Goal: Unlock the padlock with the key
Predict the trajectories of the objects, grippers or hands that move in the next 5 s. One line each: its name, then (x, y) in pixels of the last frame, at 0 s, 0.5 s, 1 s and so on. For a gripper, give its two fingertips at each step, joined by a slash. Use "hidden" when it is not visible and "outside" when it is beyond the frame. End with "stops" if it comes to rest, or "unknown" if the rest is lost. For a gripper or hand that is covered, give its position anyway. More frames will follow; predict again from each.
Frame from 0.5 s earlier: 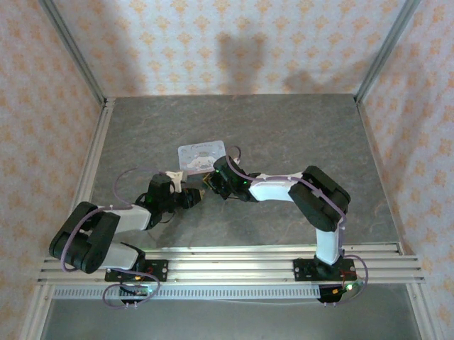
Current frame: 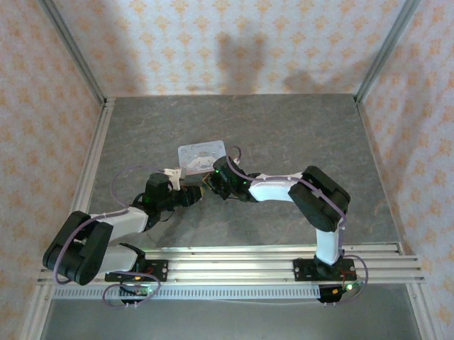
robot's left gripper: (197, 190)/(202, 190) (199, 194)/(203, 194) (203, 193)/(203, 193) (204, 190)/(204, 190) (204, 190)/(204, 190) (206, 194)/(206, 194) (211, 199)/(211, 199) (200, 192)/(200, 192) stops
robot's right gripper: (207, 181)/(208, 183) (207, 181)/(208, 183) (207, 181)/(208, 182) (208, 181)/(209, 182) (208, 181)/(209, 182) (208, 184)/(209, 185) (213, 188)/(214, 189) (209, 182)/(213, 186) (215, 184)/(221, 190) (206, 182)/(212, 188) (204, 184)/(211, 189)

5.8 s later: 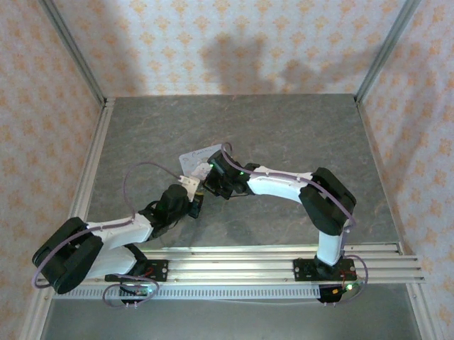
small metal key: hidden (208, 191) (212, 194) (215, 183) (214, 184) hidden hidden (263, 196) stops
robot's left gripper: (202, 194)/(202, 194) (186, 186)/(202, 191) (181, 189)/(197, 193) (177, 188)/(193, 192) (171, 190)/(190, 194) (161, 174)/(188, 177) (177, 180)/(203, 183) (189, 181)/(214, 186) (168, 161)/(195, 166) (112, 149)/(141, 144) (122, 170)/(148, 165)
robot's right gripper: (207, 187)/(207, 188) (210, 187)/(211, 187) (217, 188)/(217, 188) (218, 177)/(218, 177) (219, 176)/(219, 176) (243, 174)/(243, 174) (269, 184)/(269, 184) (263, 185)/(272, 186) (274, 154)/(296, 157) (313, 151)/(344, 159) (325, 167)/(350, 179)

